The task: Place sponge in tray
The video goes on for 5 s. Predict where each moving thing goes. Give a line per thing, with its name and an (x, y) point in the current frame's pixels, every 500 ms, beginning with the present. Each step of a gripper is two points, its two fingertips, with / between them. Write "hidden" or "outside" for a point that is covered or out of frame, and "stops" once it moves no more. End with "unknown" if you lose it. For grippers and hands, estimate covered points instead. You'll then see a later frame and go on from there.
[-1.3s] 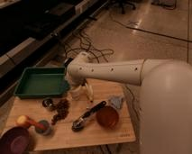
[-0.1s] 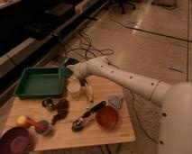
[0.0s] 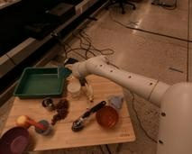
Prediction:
teal sponge: (65, 72) (65, 72) (65, 72) (65, 72) (65, 72) (65, 72) (64, 70) (62, 62) (58, 57) (57, 52) (58, 46)
robot's right gripper: (68, 72)/(68, 78) (68, 72)/(69, 78) (68, 72)/(68, 78) (68, 72)/(68, 78) (67, 72)/(68, 78) (67, 72)/(68, 77) (67, 71)/(68, 76) (65, 61)/(66, 67) (63, 59)/(64, 64) (59, 50)/(60, 56) (63, 40)/(64, 46)

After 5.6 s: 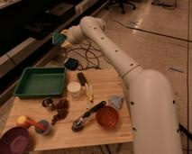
teal sponge: (59, 39) (59, 39) (59, 39) (54, 40) (46, 42) (38, 44) (38, 54) (40, 66) (45, 73) (48, 73) (49, 76)
robot's right gripper: (64, 41)/(64, 46) (64, 41)/(64, 46) (64, 41)/(64, 46) (64, 41)/(64, 46) (53, 41)/(54, 46) (44, 44)/(44, 50) (40, 54)/(40, 60) (43, 66)/(44, 72) (49, 72)/(50, 77) (52, 68)/(53, 80) (52, 65)/(53, 83)

